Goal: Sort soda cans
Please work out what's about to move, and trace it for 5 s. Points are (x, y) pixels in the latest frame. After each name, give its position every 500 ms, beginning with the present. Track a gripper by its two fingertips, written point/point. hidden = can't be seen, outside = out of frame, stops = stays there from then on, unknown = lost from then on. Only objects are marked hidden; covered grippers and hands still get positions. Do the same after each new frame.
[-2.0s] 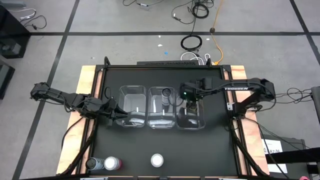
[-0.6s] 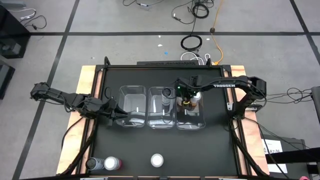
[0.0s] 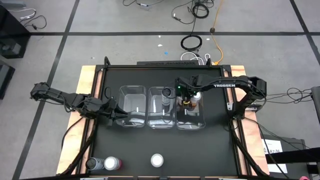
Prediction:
robot's left gripper: (128, 114)/(127, 117) (128, 114)/(127, 117) (128, 114)/(127, 117) (128, 114)/(127, 117) (128, 114)/(127, 117) (128, 114)/(127, 117) (128, 113)/(128, 116) (128, 113)/(128, 115) (129, 110)/(129, 112) (129, 105)/(130, 111) (129, 105)/(130, 114)
robot's right gripper: (182, 102)/(183, 92) (182, 101)/(183, 92) (182, 101)/(184, 92) (183, 102)/(184, 92) (182, 98)/(184, 87) (184, 97)/(190, 87) (184, 112)/(193, 104) (189, 127)/(196, 117) (191, 135)/(198, 124) (190, 136)/(199, 126) (189, 137)/(198, 126)

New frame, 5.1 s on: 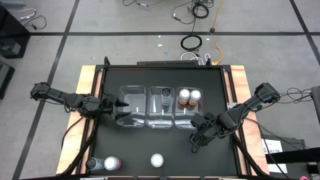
robot's left gripper: (130, 105)/(130, 114) (137, 107)/(139, 115) (152, 120)/(154, 131) (158, 138)/(160, 150) (160, 152)/(162, 164) (159, 153)/(160, 166) (159, 152)/(160, 164) (163, 151)/(165, 163) (168, 153)/(170, 165) (167, 149)/(169, 165) (166, 152)/(169, 168)
robot's right gripper: (190, 137)/(198, 126) (191, 138)/(197, 125) (194, 138)/(198, 124) (199, 143)/(200, 128) (201, 145)/(201, 130) stops

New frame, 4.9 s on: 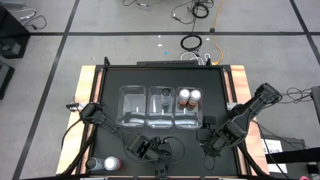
robot's left gripper: (166, 153)/(169, 168) (161, 150)/(164, 165) (160, 152)/(163, 167) (157, 153)/(158, 168) (157, 153)/(159, 167) (159, 152)/(161, 165) (160, 151)/(163, 163) (157, 139)/(160, 151) (142, 108)/(146, 119) (136, 94)/(138, 104) (138, 91)/(140, 100)
robot's right gripper: (200, 145)/(200, 129) (200, 145)/(200, 130) (200, 145)/(200, 130) (199, 144)/(199, 129) (199, 144)/(199, 129) (199, 145)/(199, 129) (199, 145)/(199, 129) (198, 145)/(198, 130) (195, 144)/(196, 128) (191, 138)/(195, 124) (185, 128)/(192, 115)

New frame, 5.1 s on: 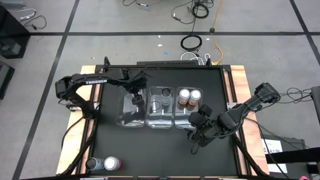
robot's left gripper: (139, 91)/(141, 99) (141, 91)/(143, 99) (141, 91)/(143, 99) (141, 91)/(143, 100) (138, 88)/(140, 98) (123, 91)/(130, 100) (118, 111)/(127, 119) (115, 140)/(125, 147) (112, 157)/(122, 165) (105, 162)/(115, 170) (103, 159)/(112, 168)

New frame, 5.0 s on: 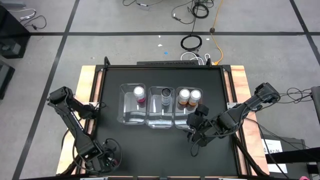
pink bottle with white cap: (111, 163) (110, 162) (109, 161) (109, 161) (109, 152) (109, 143) (117, 124) (123, 103) (125, 100) (127, 98) (128, 96)
robot's left gripper: (103, 159)/(112, 168) (105, 156)/(113, 166) (100, 159)/(108, 169) (100, 160)/(107, 169) (100, 158)/(107, 167) (101, 142)/(108, 151) (109, 121)/(114, 129) (117, 99)/(121, 108) (123, 93)/(125, 103) (127, 91)/(128, 100) (126, 90)/(128, 99)
robot's right gripper: (183, 129)/(188, 115) (183, 129)/(188, 115) (183, 129)/(188, 115) (183, 129)/(188, 115) (183, 129)/(188, 115) (183, 129)/(188, 115) (180, 123)/(187, 110) (178, 116)/(186, 104) (177, 113)/(186, 102) stops

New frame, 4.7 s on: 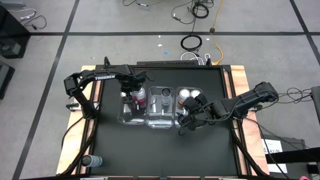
robot's left gripper: (126, 91)/(127, 100) (127, 90)/(128, 99) (127, 89)/(128, 98) (127, 89)/(128, 97) (127, 86)/(129, 96) (124, 86)/(127, 97) (116, 84)/(124, 93) (110, 103)/(121, 109) (101, 139)/(113, 146) (88, 151)/(101, 159) (90, 149)/(98, 161)

